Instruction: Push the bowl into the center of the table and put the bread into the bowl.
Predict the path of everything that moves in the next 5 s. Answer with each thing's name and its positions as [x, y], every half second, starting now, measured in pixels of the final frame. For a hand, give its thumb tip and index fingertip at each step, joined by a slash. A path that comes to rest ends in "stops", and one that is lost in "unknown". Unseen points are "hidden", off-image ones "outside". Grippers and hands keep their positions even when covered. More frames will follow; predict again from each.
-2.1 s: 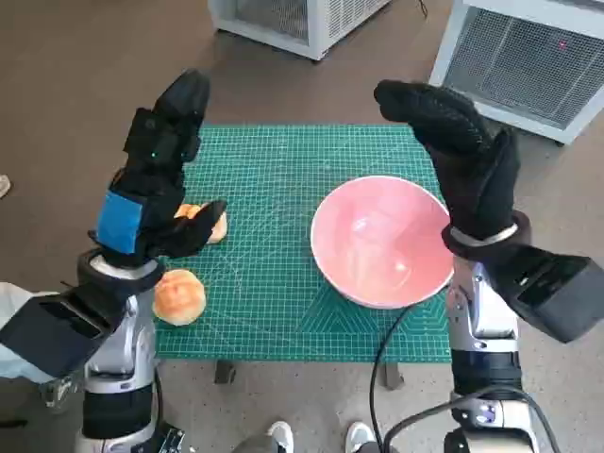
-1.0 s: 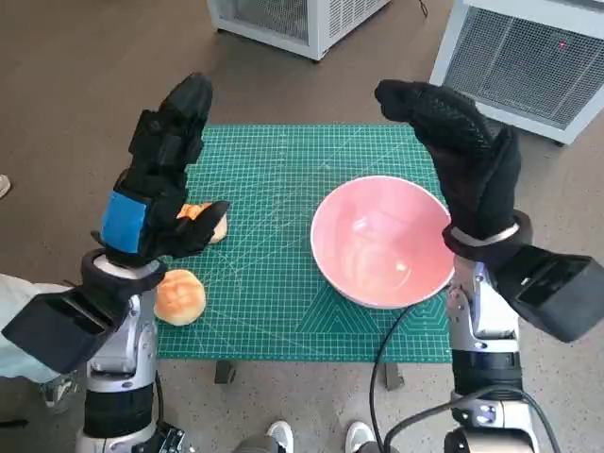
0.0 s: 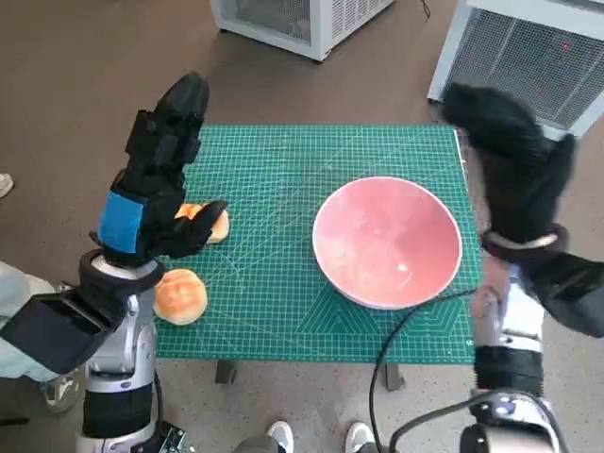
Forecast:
pink bowl: [384, 243] [384, 243] [384, 243] [384, 243] [384, 243] [382, 241] [372, 237] [352, 236] [327, 239] [312, 240] [303, 243]
hand on the left: [223, 204]/[195, 77] [219, 205]/[191, 79] [215, 206]/[186, 81] [211, 205]/[181, 80] [207, 209]/[177, 84] [202, 213]/[170, 88] [194, 217]/[158, 92] [189, 222]/[149, 96] [185, 226]/[143, 100] [181, 229]/[138, 106] [180, 231]/[133, 108]
hand on the right: [569, 137]/[453, 91] [585, 153]/[511, 107] [601, 170]/[568, 123] [587, 174]/[537, 148] [541, 182]/[496, 166] [509, 183]/[466, 171] [490, 179]/[448, 170] [472, 173]/[429, 164] [444, 164]/[401, 158] [425, 161]/[382, 158] [411, 153]/[370, 153]

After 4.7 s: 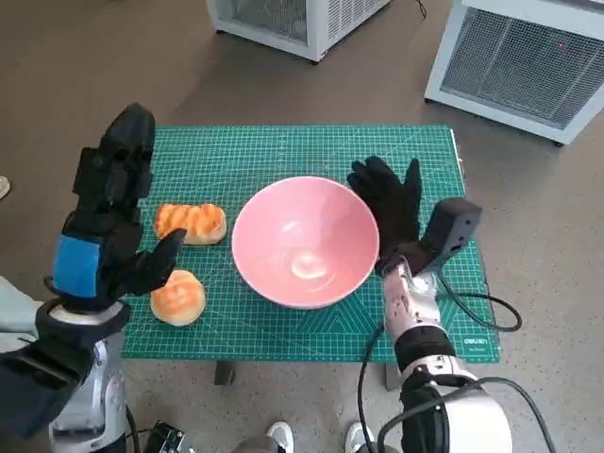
hand on the left: [182, 232]/[138, 108] [178, 230]/[130, 108] [189, 220]/[144, 95] [200, 209]/[159, 83] [209, 203]/[173, 74] [218, 198]/[188, 65] [224, 193]/[200, 59] [215, 196]/[203, 78] [188, 219]/[189, 129] [176, 234]/[184, 163] [182, 238]/[195, 176]
hand on the right: [415, 161]/[373, 159] [409, 148]/[368, 149] [441, 121]/[373, 110] [474, 93]/[378, 71] [489, 96]/[379, 68] [501, 105]/[379, 73] [509, 114]/[378, 78] [504, 117]/[374, 81] stops

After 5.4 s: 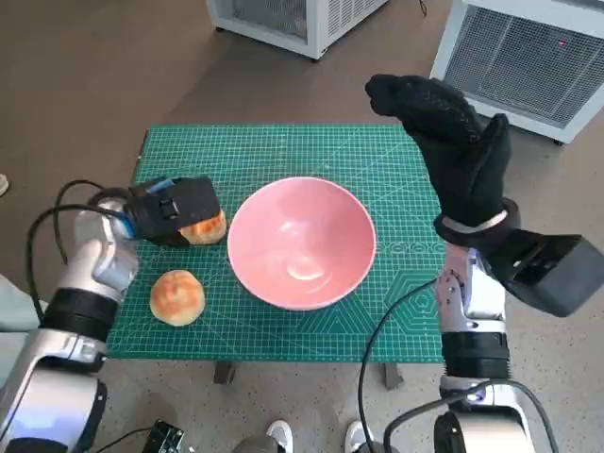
long ridged bread: [191, 224] [191, 224] [191, 224] [189, 204] [187, 184] [192, 168] [229, 170] [262, 197] [294, 229] [302, 243] [308, 242]
hand on the left: [187, 242]/[203, 187] [187, 243]/[203, 194] [187, 243]/[204, 202] [185, 225]/[201, 179] [183, 206]/[198, 157] [188, 192]/[204, 139] [224, 196]/[246, 138] [253, 218]/[282, 166] [280, 246]/[315, 201] [286, 261]/[326, 212] [287, 273]/[329, 206]
hand on the right: [500, 117]/[374, 84] [505, 119]/[376, 85] [510, 122]/[377, 86] [510, 122]/[377, 86] [510, 122]/[377, 86] [510, 122]/[377, 86] [509, 122]/[377, 88] [511, 124]/[378, 90] [513, 127]/[380, 92] stops

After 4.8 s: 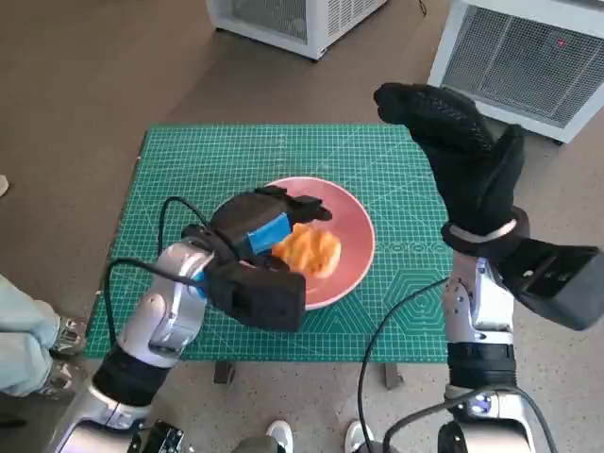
long ridged bread: [303, 248] [315, 233] [300, 265] [304, 260] stops
hand on the left: [287, 268]/[328, 215] [286, 281]/[330, 193] [253, 293]/[290, 179] [200, 307]/[229, 190] [185, 318]/[210, 206] [183, 321]/[205, 228] [181, 322]/[201, 251] [180, 323]/[198, 275] [181, 321]/[201, 273] [180, 319]/[201, 277] [176, 313]/[200, 273]
hand on the right: [516, 127]/[381, 93] [514, 130]/[380, 94] [510, 131]/[378, 95] [500, 130]/[372, 98] [498, 129]/[369, 100] [500, 129]/[370, 100] [504, 128]/[371, 99] [507, 127]/[372, 98] stops

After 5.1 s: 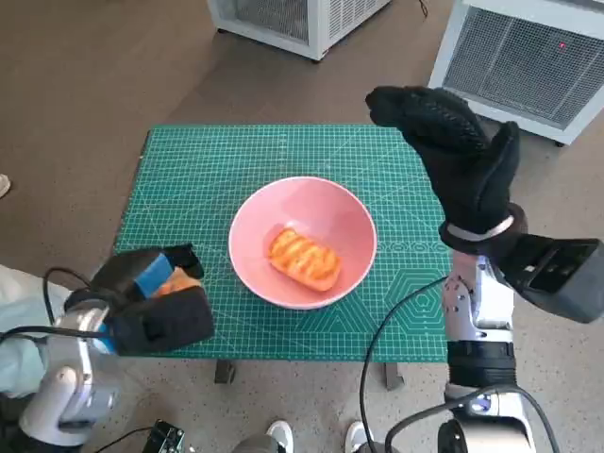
round bread bun: [175, 288] [177, 244] [210, 202] [243, 211] [277, 221] [295, 227] [304, 227] [308, 226] stops
hand on the left: [176, 311]/[199, 272] [176, 273]/[199, 220] [211, 231]/[235, 176] [240, 237]/[269, 191] [270, 242]/[303, 206] [284, 248]/[325, 205] [287, 250]/[332, 189] [270, 234]/[298, 147] [241, 206]/[240, 92] [212, 178]/[182, 37] [204, 174]/[169, 27]
hand on the right: [511, 125]/[374, 95] [512, 126]/[375, 97] [513, 125]/[377, 97] [517, 130]/[381, 101] [520, 135]/[385, 105] [523, 139]/[389, 108] [522, 140]/[389, 109] [518, 133]/[384, 102] [513, 120]/[378, 88] [508, 106]/[371, 75] [508, 99]/[372, 68]

